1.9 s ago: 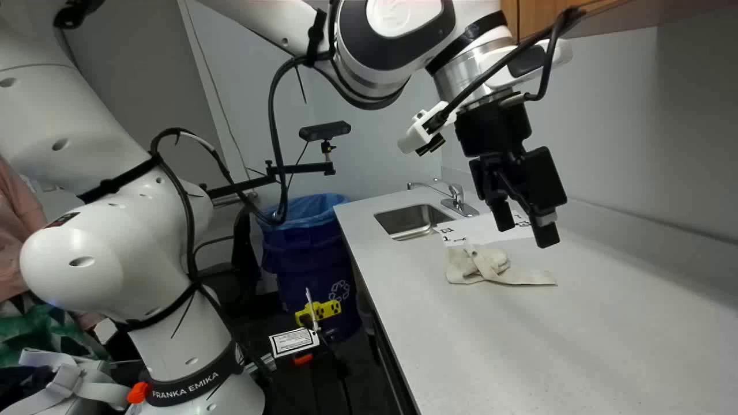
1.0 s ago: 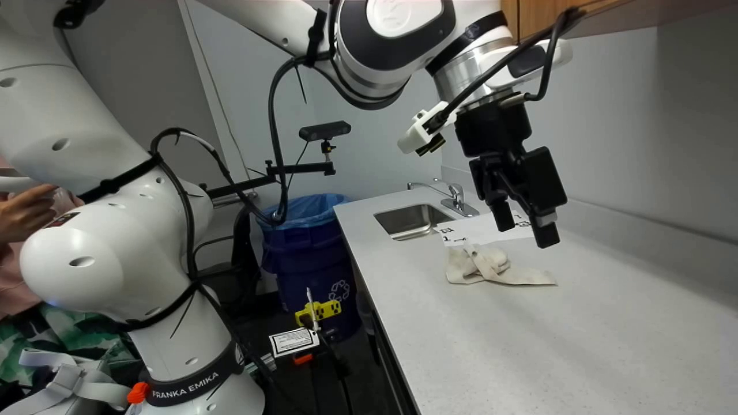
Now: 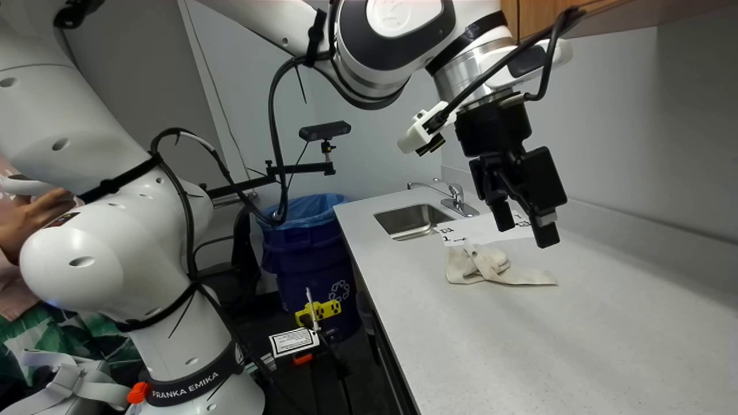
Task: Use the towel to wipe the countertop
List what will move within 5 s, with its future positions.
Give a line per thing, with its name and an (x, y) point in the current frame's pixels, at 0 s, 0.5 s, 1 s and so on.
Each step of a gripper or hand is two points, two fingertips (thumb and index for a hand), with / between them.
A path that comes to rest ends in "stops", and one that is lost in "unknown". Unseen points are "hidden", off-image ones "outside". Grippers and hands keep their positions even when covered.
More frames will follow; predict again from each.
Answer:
operator's hand: (35, 187)/(72, 194) (35, 187)/(72, 193) (35, 187)/(72, 192) (37, 188)/(75, 192) (46, 191)/(83, 195) (55, 194)/(90, 197) (62, 193)/(97, 198) (69, 192)/(103, 200) (67, 194)/(99, 201) (72, 197)/(103, 204) (76, 198)/(108, 205)
gripper: (550, 244)/(510, 230) (550, 244)/(510, 230) (550, 244)/(510, 230) (550, 243)/(510, 230) (549, 243)/(509, 230) (546, 246)/(506, 233) (546, 240)/(506, 228) (523, 149)/(490, 155) (514, 145)/(486, 151) stops

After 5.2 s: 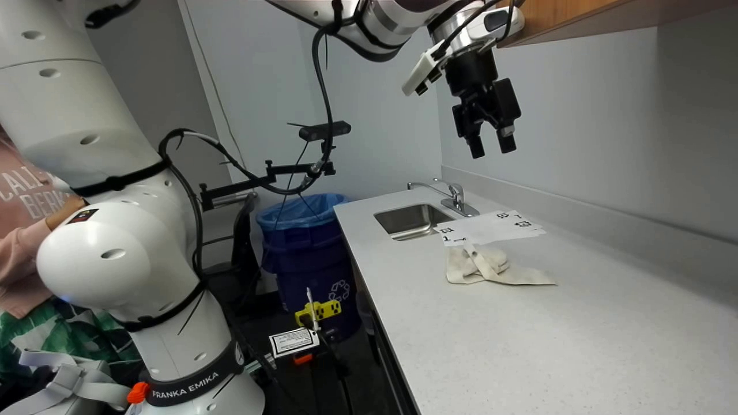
operator's hand: (76, 198)/(108, 205) outside outside outside (92, 201)/(119, 210) outside outside outside outside outside outside
gripper: (511, 151)/(482, 157) (489, 184)/(463, 187) (472, 208)/(446, 208) (480, 210)/(454, 208) (483, 209)/(456, 207) (478, 224)/(453, 218) (480, 239)/(457, 229) (485, 249)/(459, 240) (505, 263)/(477, 256) (498, 267)/(476, 260) (489, 260)/(483, 257)

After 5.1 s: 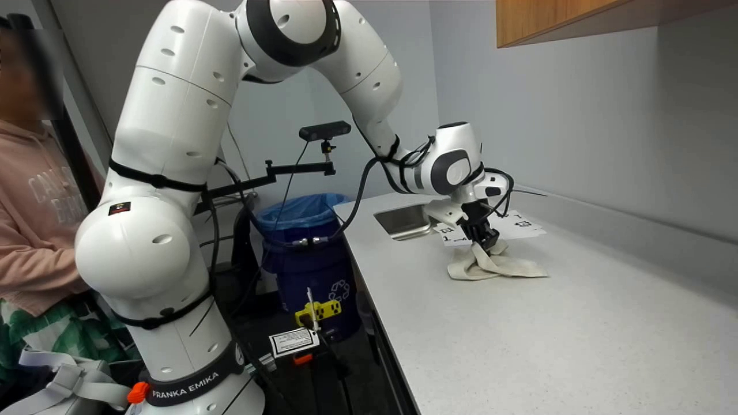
off-white towel: (490, 263) (478, 247) (479, 253) (486, 260) (513, 276) (542, 296) (534, 289) (491, 260) (475, 256) (496, 275) (524, 298)
operator's hand: outside outside outside outside (101, 295)/(125, 309) (99, 292)/(123, 305) outside outside outside outside (61, 290)/(88, 303)
gripper: (487, 257)/(483, 255) (474, 232)/(472, 230) (476, 238)/(474, 237) (484, 256)/(482, 255) (512, 267)/(511, 266) (549, 288)/(547, 286) (539, 284)/(537, 281) (484, 245)/(482, 243) (470, 247)/(468, 246) (491, 263)/(490, 262) (527, 290)/(526, 287)

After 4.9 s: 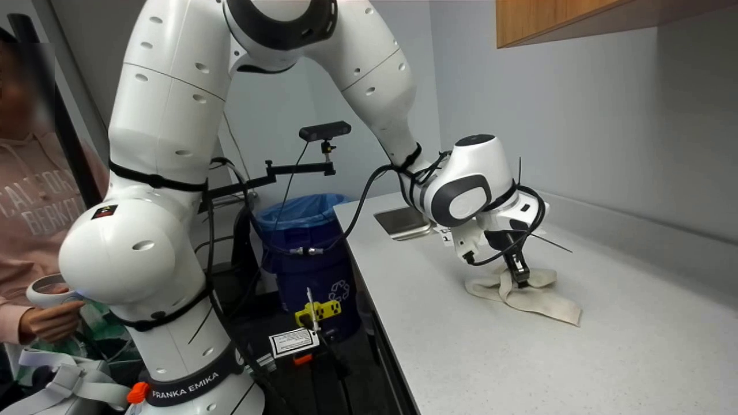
off-white towel: (521, 295) (535, 313) (504, 281) (474, 263) (489, 272) (522, 292) (503, 281) (484, 269) (471, 262) (503, 280) (528, 295)
operator's hand: (55, 289)/(83, 303) (92, 290)/(119, 304) outside outside outside (85, 292)/(114, 305) outside outside outside outside outside
gripper: (523, 286)/(522, 283) (535, 301)/(535, 298) (501, 270)/(500, 268) (462, 250)/(461, 248) (487, 262)/(485, 260) (527, 285)/(526, 282) (519, 276)/(518, 274) (471, 252)/(469, 250) (469, 256)/(468, 254) (509, 274)/(508, 272) (529, 287)/(528, 284)

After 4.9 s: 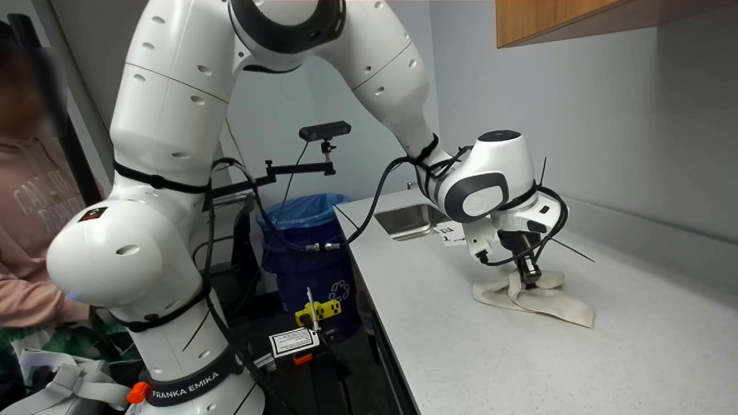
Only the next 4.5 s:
off-white towel: (530, 296) (509, 286) (488, 276) (474, 268) stops
operator's hand: outside outside outside outside (81, 201)/(111, 207) (57, 196)/(90, 205) (26, 182)/(61, 191) (9, 172)/(39, 180) outside outside
gripper: (530, 288)/(529, 285) (494, 268)/(493, 266) (465, 258)/(463, 257) (471, 256)/(466, 253) (479, 233)/(458, 224) (480, 213)/(453, 204) (468, 217)/(443, 205) (466, 204)/(441, 193) (464, 191)/(439, 182) (464, 191)/(439, 182)

